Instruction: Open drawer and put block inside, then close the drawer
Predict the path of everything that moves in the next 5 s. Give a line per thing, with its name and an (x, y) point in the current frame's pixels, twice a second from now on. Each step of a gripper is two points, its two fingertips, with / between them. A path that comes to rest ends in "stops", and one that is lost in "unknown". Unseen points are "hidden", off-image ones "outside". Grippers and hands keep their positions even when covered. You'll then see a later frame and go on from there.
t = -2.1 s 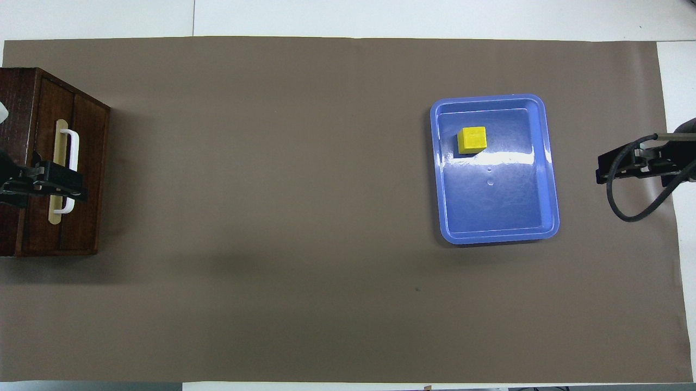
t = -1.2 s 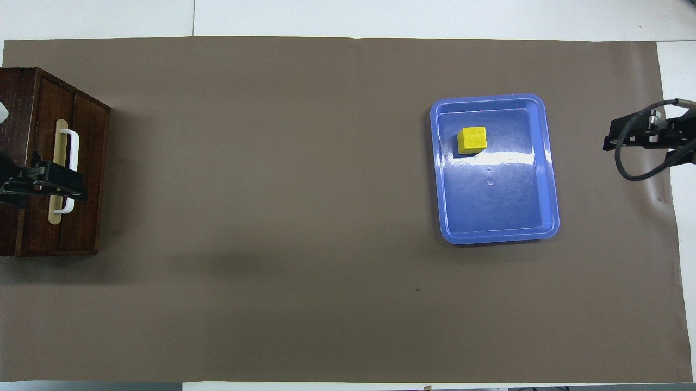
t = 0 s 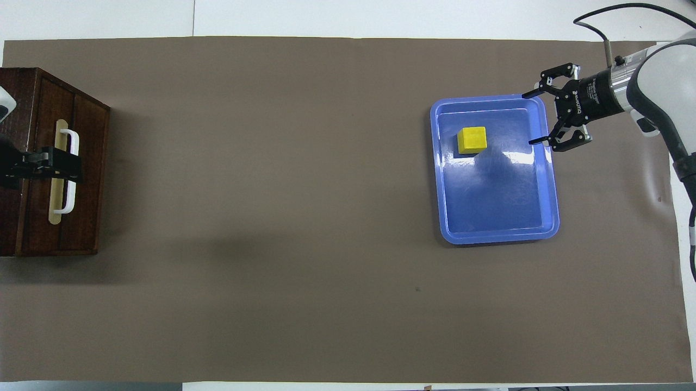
yellow block: (472, 140) (472, 140) (472, 140) (472, 140) (472, 140) (472, 140) (471, 139) (470, 139) (454, 126) (403, 126) (342, 138)
wooden drawer with white handle: (22, 168) (22, 168) (22, 168) (22, 168) (22, 168) (22, 168) (24, 168) (43, 168) (66, 168) (77, 168) (83, 168)
robot's left gripper: (78, 176)/(18, 182) (105, 159)/(47, 150) (115, 158)/(63, 142) (121, 160)/(74, 140) (122, 166)/(77, 147) (114, 166)/(67, 148) (117, 165)/(70, 149) (143, 159)/(96, 154) (176, 155)/(130, 157) (190, 154)/(145, 157) (190, 142)/(144, 151)
robot's right gripper: (530, 141)/(524, 100) (512, 153)/(507, 114) (501, 153)/(498, 115) (491, 154)/(490, 117) (484, 157)/(483, 121) (480, 157)/(479, 122) (476, 153)/(475, 128) (473, 151)/(472, 130) (471, 133)/(469, 110) (390, 142)/(388, 119) (347, 153)/(348, 130)

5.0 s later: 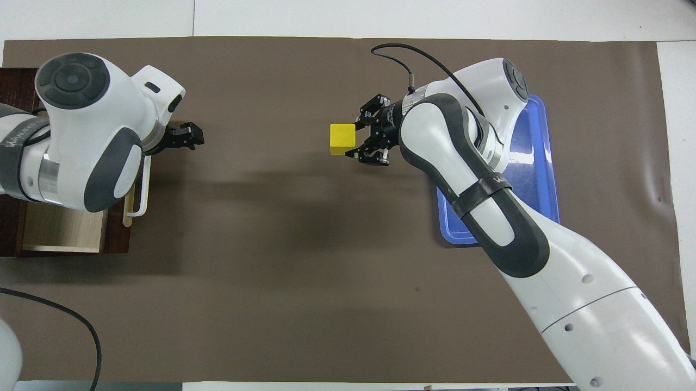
yellow block: (343, 138) (332, 142) (331, 144) (332, 143) (332, 143) (332, 144) (334, 145) (334, 147) (334, 147) (314, 140) (274, 128)
robot's left gripper: (191, 143)/(145, 152) (196, 116)/(161, 148) (226, 104)/(221, 149) (302, 117)/(307, 156) (317, 123)/(323, 163) (319, 123)/(325, 163) (324, 130)/(329, 163) (324, 134)/(327, 157) (324, 134)/(327, 157) (324, 135)/(327, 158) (268, 115)/(271, 141)
robot's right gripper: (348, 152)/(349, 130) (339, 156)/(339, 133) (338, 157)/(338, 135) (339, 156)/(339, 134) (339, 157)/(339, 134) (339, 157)/(339, 135) (340, 157)/(340, 135) (340, 159)/(340, 137) (340, 159)/(340, 137) (352, 156)/(354, 117) (425, 143)/(419, 99)

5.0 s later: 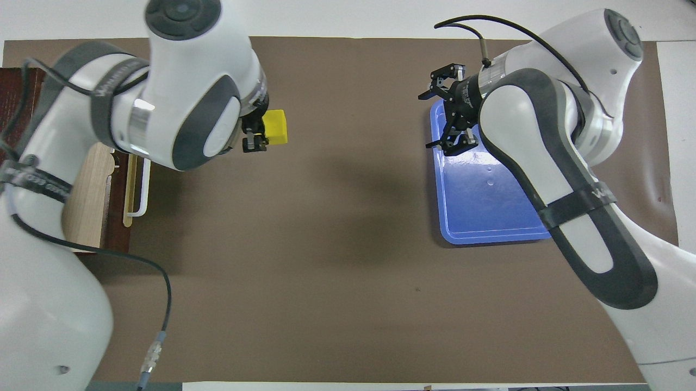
yellow block: (271, 127) (132, 118) (57, 138) (88, 170) (92, 182) (92, 182) (92, 182) (83, 182) (53, 182) hidden hidden
wooden drawer with white handle: (83, 168) (83, 168) (83, 168) (83, 168) (83, 168) (83, 168) (83, 168) (75, 168) (52, 168) (27, 168) (22, 168)
robot's left gripper: (256, 113)/(259, 139) (121, 104)/(120, 134) (45, 125)/(45, 152) (83, 161)/(81, 186) (89, 169)/(85, 195) (83, 139)/(77, 185) (171, 134)/(162, 178) (128, 139)/(123, 183) (96, 141)/(94, 184) (58, 148)/(56, 192) (58, 148)/(51, 192)
robot's right gripper: (433, 143)/(426, 99) (563, 153)/(525, 117) (651, 170)/(589, 158) (647, 181)/(588, 180) (653, 174)/(594, 173) stops

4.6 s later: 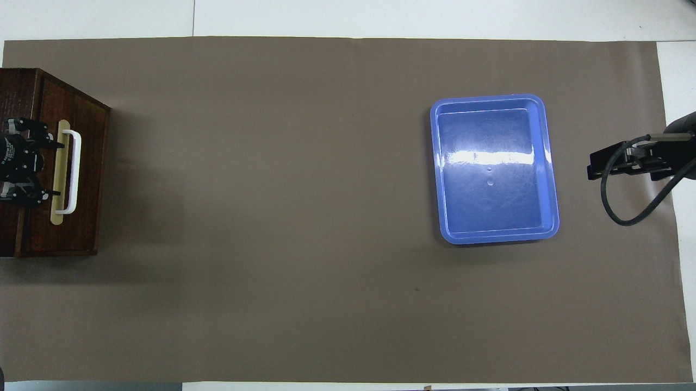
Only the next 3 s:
robot's left gripper: (58, 148)/(55, 192) (60, 144)/(50, 189) (97, 152)/(59, 191) (108, 167)/(55, 185) (93, 178)/(37, 187) (101, 182)/(44, 185) (94, 184)/(35, 187)

